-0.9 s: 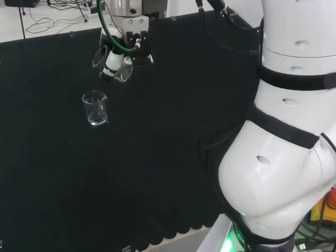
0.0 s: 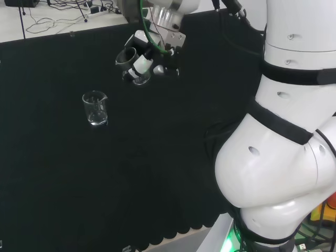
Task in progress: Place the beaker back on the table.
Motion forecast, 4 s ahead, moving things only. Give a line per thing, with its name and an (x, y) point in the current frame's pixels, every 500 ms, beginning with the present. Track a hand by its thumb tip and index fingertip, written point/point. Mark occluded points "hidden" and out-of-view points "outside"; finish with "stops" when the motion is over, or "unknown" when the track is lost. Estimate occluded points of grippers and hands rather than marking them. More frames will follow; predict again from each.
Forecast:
clear glass beaker: (133, 67) (134, 80) (135, 92) (134, 96) (136, 96) (142, 94) stops
white and black robot hand: (125, 78)/(123, 54) (126, 90)/(123, 69) (127, 102)/(123, 85) (126, 105)/(124, 87) (128, 106)/(126, 87) (134, 103)/(132, 80) (135, 95)/(131, 70) (137, 83)/(133, 56) (141, 72)/(137, 44)

